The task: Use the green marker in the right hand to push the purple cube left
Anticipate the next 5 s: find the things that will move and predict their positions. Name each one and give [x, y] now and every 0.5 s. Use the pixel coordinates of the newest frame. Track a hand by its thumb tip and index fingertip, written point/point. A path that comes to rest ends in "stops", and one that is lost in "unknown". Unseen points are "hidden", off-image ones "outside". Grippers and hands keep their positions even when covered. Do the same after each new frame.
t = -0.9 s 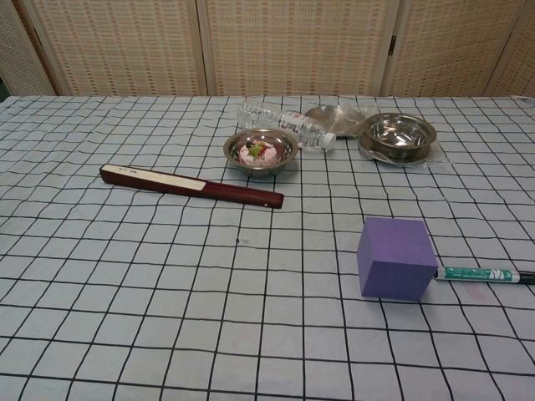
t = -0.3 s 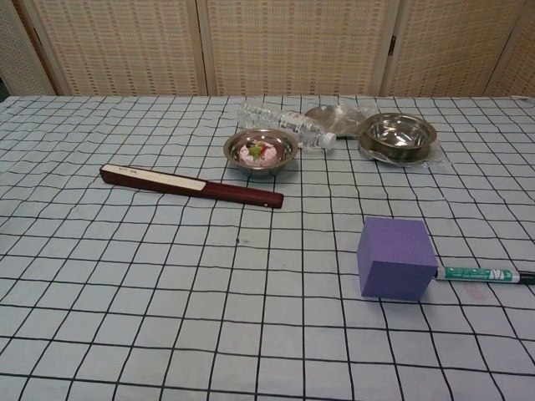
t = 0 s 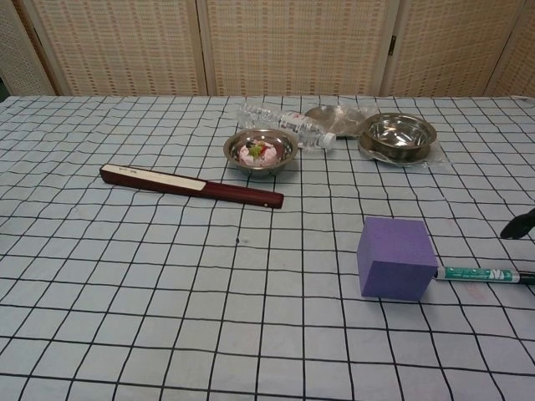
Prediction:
purple cube: [396, 258] [396, 258] [396, 258] [397, 259] [397, 259] [397, 259] [397, 259] [383, 258] [335, 250] [288, 237] [248, 230]
green marker: [492, 276] [492, 276] [492, 276] [506, 290] [516, 294] [529, 283] [522, 280] [462, 272] [417, 265] [366, 254] [324, 245]
five-fingered robot hand: [533, 307]/[501, 236] [487, 297]/[460, 261] [478, 294]/[459, 268] [481, 298]/[475, 283] [493, 302]/[485, 286] [509, 290]/[502, 274] [502, 288]/[495, 272] [441, 279]/[435, 265] [395, 273]/[388, 259] [344, 263]/[339, 248] [302, 255]/[298, 241]

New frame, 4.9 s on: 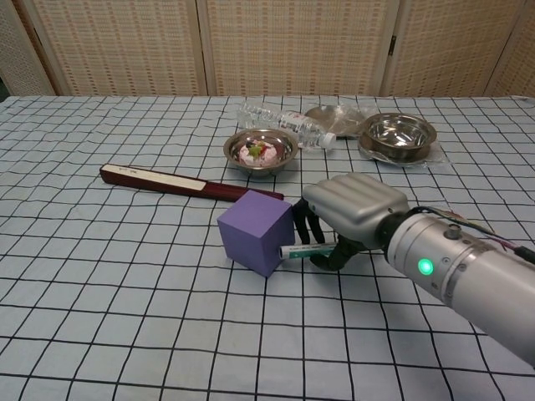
purple cube: [256, 232] [218, 222] [191, 212] [171, 207] [140, 207] [124, 208] stops
green marker: [333, 248] [291, 234] [263, 219] [244, 209] [211, 207] [195, 210] [206, 204] [308, 194] [427, 243] [451, 257] [451, 255]
five-fingered robot hand: [310, 258]/[306, 244] [271, 244]/[267, 229] [244, 229]/[240, 215] [224, 218]/[221, 204] [191, 216]/[189, 201] [175, 218]/[172, 204] [187, 212]/[184, 198] [287, 201]/[283, 188] [404, 251]/[400, 236] [447, 272]/[407, 195] [523, 231]/[487, 132]

